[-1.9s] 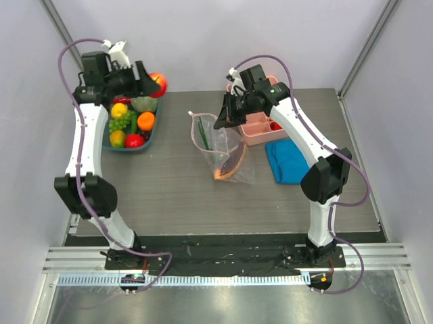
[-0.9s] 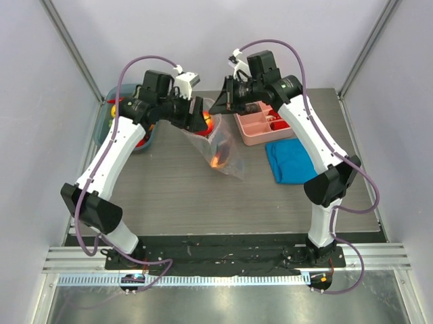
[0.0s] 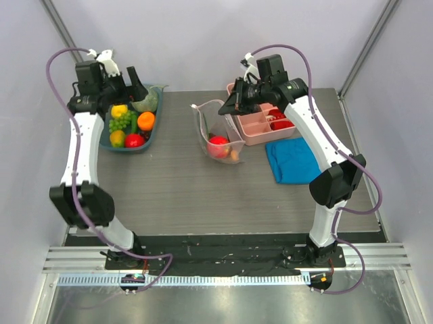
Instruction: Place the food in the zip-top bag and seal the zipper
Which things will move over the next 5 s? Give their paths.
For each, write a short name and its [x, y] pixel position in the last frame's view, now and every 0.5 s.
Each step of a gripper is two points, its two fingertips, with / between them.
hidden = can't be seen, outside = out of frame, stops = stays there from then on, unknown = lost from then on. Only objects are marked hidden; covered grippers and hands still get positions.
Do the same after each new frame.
clear zip-top bag: [217, 133] [218, 134] [218, 134] [219, 134] [220, 133] [219, 133] [214, 135] [210, 136] [212, 134] [215, 132] [207, 133]
red-yellow apple: [219, 146] [217, 148] [217, 148] [218, 148] [218, 147] [218, 147] [215, 149] [212, 149] [213, 146] [213, 142] [202, 138]
green melon with stem: [145, 101] [145, 101] [145, 101] [144, 100] [144, 99] [154, 89] [166, 75] [182, 68] [194, 102] [197, 134] [192, 104]
steak slice with orange rim: [227, 148] [225, 148] [225, 148] [226, 148] [226, 148] [225, 148] [222, 148] [219, 148] [220, 146] [222, 144] [211, 144]
green onion: [205, 129] [205, 130] [205, 130] [205, 130] [205, 130] [204, 130] [199, 132] [195, 133] hidden hidden [192, 127]
robot's left gripper: [126, 95]/[148, 91] [137, 91]/[154, 93] [158, 85]/[169, 96] [166, 84]/[175, 96] [169, 85]/[170, 86] [157, 58]/[158, 58] [154, 38]/[155, 38] [182, 12]/[183, 13] [213, 77]/[213, 77] [204, 96]/[204, 96] [195, 55]/[195, 56]
robot's right gripper: [220, 113]/[220, 113] [221, 116]/[221, 116] [221, 115]/[221, 115] [223, 114]/[223, 114] [224, 114]/[224, 114] [224, 114]/[224, 114] [220, 117]/[220, 117] [213, 118]/[213, 118] [210, 116]/[210, 116] [209, 115]/[209, 115] [203, 111]/[203, 111]

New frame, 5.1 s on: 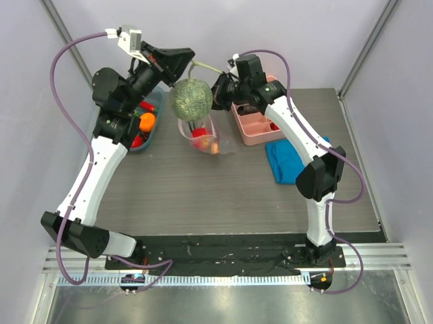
clear zip-top bag: [206, 133] [182, 144] [197, 144] [195, 147] [193, 152] [191, 151] [189, 143] [199, 139] [202, 149] [207, 156] [216, 166]
red-yellow apple: [200, 138] [177, 148] [198, 154] hidden hidden hidden hidden [193, 149] [190, 151] [196, 152] [206, 161]
green melon with stem: [191, 99] [185, 94] [192, 115] [193, 122] [190, 143] [191, 153] [196, 146] [163, 115] [154, 130] [171, 131] [196, 132]
steak slice with orange rim: [210, 144] [183, 159] [209, 158] [205, 162] [198, 166] [191, 161] [183, 144] [204, 152] [206, 165] [209, 168] [219, 174]
green onion: [192, 127] [176, 127] [181, 147] hidden hidden hidden hidden [187, 135] [200, 132] hidden hidden
robot's left gripper: [191, 49]/[192, 50] [185, 46]/[185, 46] [195, 70]/[196, 69] [202, 55]/[202, 55] [207, 96]/[208, 96] [206, 129]/[206, 130] [194, 101]/[195, 101] [153, 71]/[154, 71] [148, 93]/[149, 93] [154, 80]/[155, 80] [194, 79]/[194, 79]
robot's right gripper: [198, 106]/[198, 106] [193, 116]/[193, 116] [194, 121]/[194, 121] [185, 121]/[185, 121] [188, 140]/[188, 140] [187, 134]/[187, 134] [191, 130]/[191, 130] [206, 110]/[206, 110] [199, 114]/[199, 114] [210, 132]/[210, 132] [217, 138]/[217, 138]

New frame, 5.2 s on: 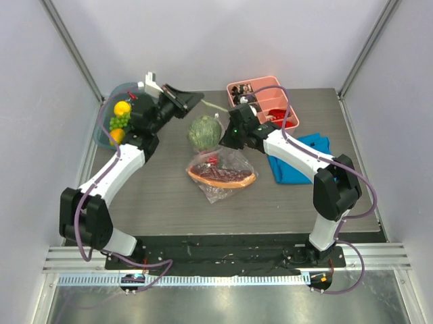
clear zip-top bag: [219, 169] [231, 183] [242, 182] [245, 180] [245, 177] [242, 174] [240, 172] [237, 169] [238, 170] [241, 171] [244, 170]
red-yellow apple: [209, 163] [212, 179] [224, 182] [228, 180] [231, 176] [228, 172] [225, 167] [221, 163] [220, 166] [223, 171] [227, 173]
green melon with stem: [204, 132] [208, 152] [210, 162] [206, 170] [202, 177] [210, 165] [218, 154] [226, 142] [227, 143] [229, 148] [231, 152]
steak slice with orange rim: [222, 176] [234, 189] [246, 190] [250, 189] [251, 188] [248, 183] [244, 177] [241, 172] [242, 172] [246, 174] [248, 176]
green onion: hidden hidden [231, 165] [234, 162] [237, 157] hidden hidden hidden hidden hidden hidden
robot's left gripper: [202, 94]/[202, 94] [199, 132]/[199, 131] [212, 145]/[212, 144] [214, 164]/[215, 164] [207, 158]/[208, 158] [174, 115]/[175, 115] [188, 84]/[189, 84] [224, 99]/[224, 98] [205, 135]/[205, 134] [218, 143]/[219, 143] [215, 149]/[225, 152]
robot's right gripper: [222, 143]/[222, 143] [227, 154]/[227, 154] [221, 145]/[221, 145] [225, 144]/[225, 144] [220, 142]/[220, 142] [200, 132]/[200, 132] [224, 139]/[224, 139] [234, 149]/[234, 149] [242, 153]/[242, 153] [245, 154]/[245, 154] [246, 155]/[246, 155]

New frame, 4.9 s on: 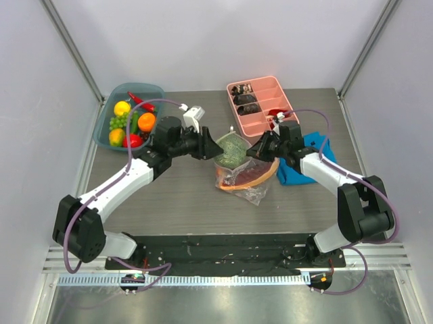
clear zip-top bag: [244, 170] [244, 172] [246, 173] [246, 173] [247, 174] [246, 173] [239, 157] [230, 147] [238, 169] [240, 164] [242, 164]
red-yellow apple: [227, 173] [227, 174] [227, 174] [228, 174] [228, 174] [228, 173] [225, 161] [221, 159] [236, 182] [239, 174] [240, 173]
green melon with stem: [231, 151] [232, 152] [233, 153] [233, 153] [234, 153] [234, 151] [232, 138] [230, 133] [232, 162] [234, 157] [234, 157]
steak slice with orange rim: [248, 176] [249, 177] [250, 178] [251, 178] [252, 178] [252, 177] [244, 169] [232, 170] [248, 186] [252, 176] [254, 175]
robot's left gripper: [217, 148]/[223, 150] [197, 134]/[203, 134] [206, 156]/[209, 155] [212, 153]/[215, 151] [219, 154]/[221, 153] [216, 153]/[216, 153] [210, 136]/[210, 136] [208, 122]/[209, 122] [203, 146]/[205, 147] [200, 163]/[209, 175] [209, 166]/[214, 180]
robot's right gripper: [246, 154]/[246, 154] [248, 158]/[248, 158] [249, 159]/[249, 159] [249, 159]/[249, 159] [250, 160]/[250, 160] [250, 159]/[250, 159] [252, 133]/[252, 133] [246, 125]/[246, 125] [244, 147]/[244, 147] [242, 143]/[242, 143] [240, 145]/[240, 145]

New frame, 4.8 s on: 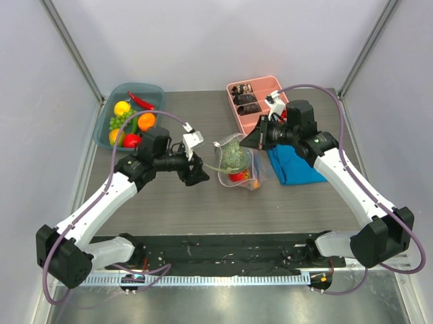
clear zip-top bag: [240, 164] [243, 164] [241, 164] [237, 166] [228, 162] [216, 158] [219, 148] [224, 143] [208, 155] [218, 154] [213, 153]
red-yellow apple: [238, 173] [242, 173] [239, 173] [236, 174] [233, 171] hidden hidden hidden hidden [232, 157] hidden
green melon with stem: [233, 157] [235, 158] [232, 159] [228, 162] [221, 162] [207, 153] [215, 146] [216, 142] [205, 160] [213, 155] [214, 156]
steak slice with orange rim: [252, 176] [256, 174] [254, 173] [250, 174] [241, 171] [227, 166] [232, 158] [234, 155] [217, 175] [232, 169] [220, 176]
robot's left gripper: [203, 164]/[210, 177] [211, 165]/[214, 179] [210, 161]/[212, 174] [215, 173]/[215, 173] [224, 156]/[224, 156] [216, 159]/[217, 159] [198, 153]/[219, 155] [204, 148]/[208, 149] [201, 140]/[206, 141] [179, 142]/[196, 143] [209, 140]/[209, 141]
robot's right gripper: [241, 143]/[241, 143] [240, 145]/[240, 145] [238, 145]/[238, 145] [236, 146]/[236, 146] [227, 139]/[227, 139] [220, 134]/[220, 134] [214, 128]/[214, 128] [213, 124]/[213, 124] [219, 127]/[219, 127] [220, 130]/[220, 130] [224, 136]/[224, 136]

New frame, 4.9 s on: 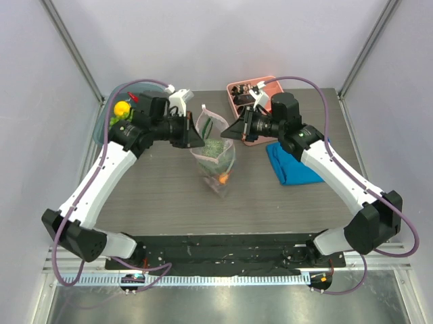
clear zip-top bag: [214, 151] [209, 160] [207, 162] [206, 161] [206, 161] [206, 160] [204, 163] [202, 164] [203, 165] [203, 163] [208, 165]
green melon with stem: [214, 155] [212, 160] [210, 162] [206, 163] [207, 163] [206, 162] [203, 163] [201, 165] [201, 167] [201, 166] [207, 168]
red tomato: hidden [133, 140] [133, 140] [133, 140] [132, 141] [136, 102] [176, 109] [196, 138] [204, 158] [208, 169] [216, 175]
steak slice with orange rim: [222, 174] [215, 182] [212, 185] [211, 185] [210, 185] [210, 184] [210, 184] [209, 184] [213, 184] [215, 184] [223, 183]
green onion: [206, 135] [196, 151] [190, 156] [188, 155] [188, 155] [188, 153] [186, 158] hidden hidden hidden [188, 155]
robot's left gripper: [204, 143]/[204, 143] [199, 147]/[200, 147] [137, 117]/[157, 112] [121, 136]/[141, 135] [123, 140]/[141, 139] [122, 102]/[138, 100] [180, 99]/[192, 103] [194, 132]/[205, 138] [203, 152]/[212, 161] [197, 142]/[208, 148] [167, 119]/[176, 134]
robot's right gripper: [222, 135]/[222, 135] [227, 143]/[227, 143] [226, 141]/[226, 141] [225, 139]/[225, 139] [225, 139]/[225, 139] [223, 138]/[223, 138] [217, 139]/[217, 139] [216, 139]/[216, 139] [214, 138]/[214, 138] [212, 139]/[212, 139] [214, 143]/[214, 143]

